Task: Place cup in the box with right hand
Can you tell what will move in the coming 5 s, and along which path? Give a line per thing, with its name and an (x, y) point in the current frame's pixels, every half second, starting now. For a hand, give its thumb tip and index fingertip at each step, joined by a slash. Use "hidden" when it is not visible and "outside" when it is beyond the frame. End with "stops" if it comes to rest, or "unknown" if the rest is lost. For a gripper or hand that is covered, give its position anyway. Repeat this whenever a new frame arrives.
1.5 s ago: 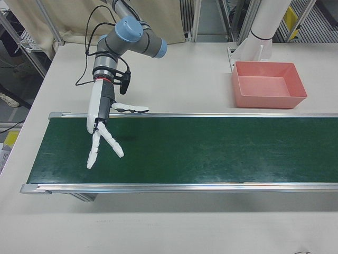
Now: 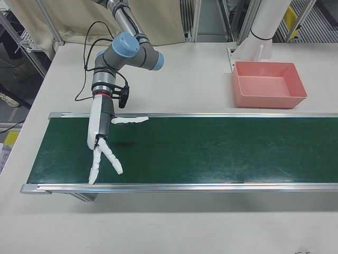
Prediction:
blue plastic cup: hidden hidden hidden hidden hidden (281, 144) (254, 144) (214, 144) (177, 144) (144, 144) (143, 134)
white five-fingered robot hand: (148, 118)/(121, 173) (145, 119)/(119, 174) (143, 121)/(117, 175) (144, 121)/(119, 175) (147, 121)/(123, 176) (150, 122)/(127, 176) (145, 121)/(122, 172) (141, 120)/(119, 167) (145, 121)/(126, 168) (149, 125)/(131, 170) (161, 119)/(151, 157)

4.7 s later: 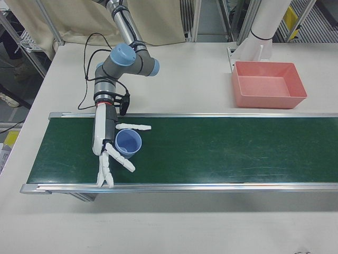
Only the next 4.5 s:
blue plastic cup: (128, 143) (158, 124) (188, 105) (215, 86) (240, 69) (265, 52) (271, 54) (254, 81) (250, 84) (251, 82)
white five-fingered robot hand: (151, 128)/(134, 170) (171, 110)/(168, 144) (191, 92)/(202, 117) (214, 75)/(235, 94) (240, 58)/(264, 78) (266, 41)/(293, 61) (280, 28)/(309, 51) (280, 22)/(308, 50) (282, 24)/(311, 57) (236, 68)/(243, 110)

